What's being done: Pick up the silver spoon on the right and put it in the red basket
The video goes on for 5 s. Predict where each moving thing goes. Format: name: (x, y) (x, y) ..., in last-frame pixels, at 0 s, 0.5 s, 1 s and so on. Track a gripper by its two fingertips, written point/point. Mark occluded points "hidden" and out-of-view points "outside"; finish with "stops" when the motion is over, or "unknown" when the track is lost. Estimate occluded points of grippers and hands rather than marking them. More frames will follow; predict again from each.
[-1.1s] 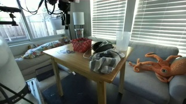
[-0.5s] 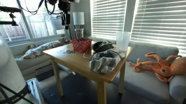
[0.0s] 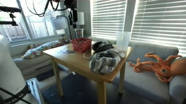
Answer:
gripper: (75, 28)/(72, 25) (87, 29)/(83, 28) (89, 31)/(85, 30) (89, 38)/(85, 36) (94, 46)/(90, 43) (94, 51)/(91, 49) (92, 54)/(90, 52) (92, 56)/(90, 54) (92, 57)/(91, 55) (96, 56)/(94, 55) (96, 56)/(96, 55)

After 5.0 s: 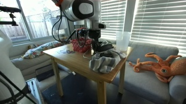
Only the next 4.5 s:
silver spoon: (99, 50) (96, 50) (93, 44) (87, 39) (81, 34) (81, 36) (82, 39) (83, 41) stops
gripper: (96, 56)/(96, 55) (92, 56)/(91, 55) (88, 48)/(88, 47) (81, 40)/(81, 40) (76, 37)/(76, 37) (77, 38)/(76, 38) (77, 40)/(77, 39) (78, 40)/(77, 39) (77, 32)/(74, 32) (74, 19)/(69, 22)

